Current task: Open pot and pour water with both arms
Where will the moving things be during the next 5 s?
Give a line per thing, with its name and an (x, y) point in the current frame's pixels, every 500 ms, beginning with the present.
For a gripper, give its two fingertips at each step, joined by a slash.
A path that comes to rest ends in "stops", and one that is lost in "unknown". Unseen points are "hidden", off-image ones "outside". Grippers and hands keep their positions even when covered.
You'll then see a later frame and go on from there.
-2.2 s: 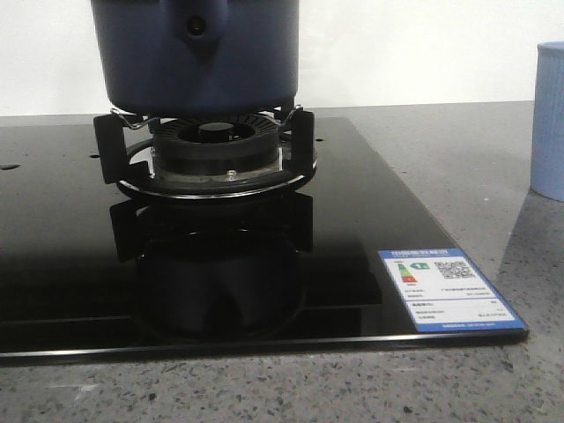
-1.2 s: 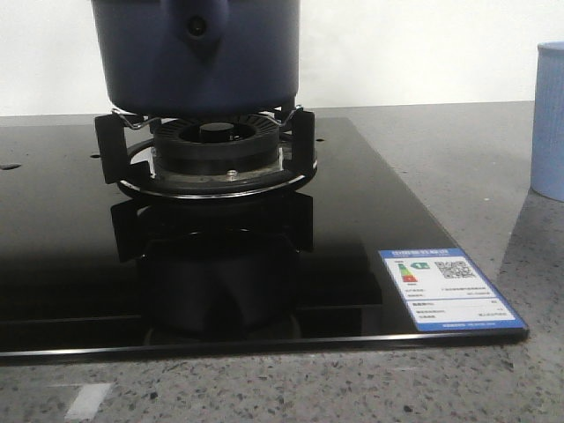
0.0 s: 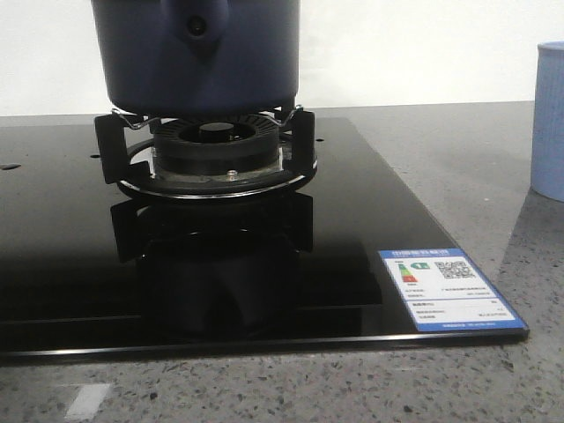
light blue ribbed cup: (549, 123) (549, 123) (547, 122) (546, 122) (546, 122) (546, 67) (546, 12) hidden hidden hidden hidden
right gripper: outside outside (552, 67)/(561, 60) (530, 72)/(548, 67) (505, 93)/(532, 85) outside outside outside outside outside outside

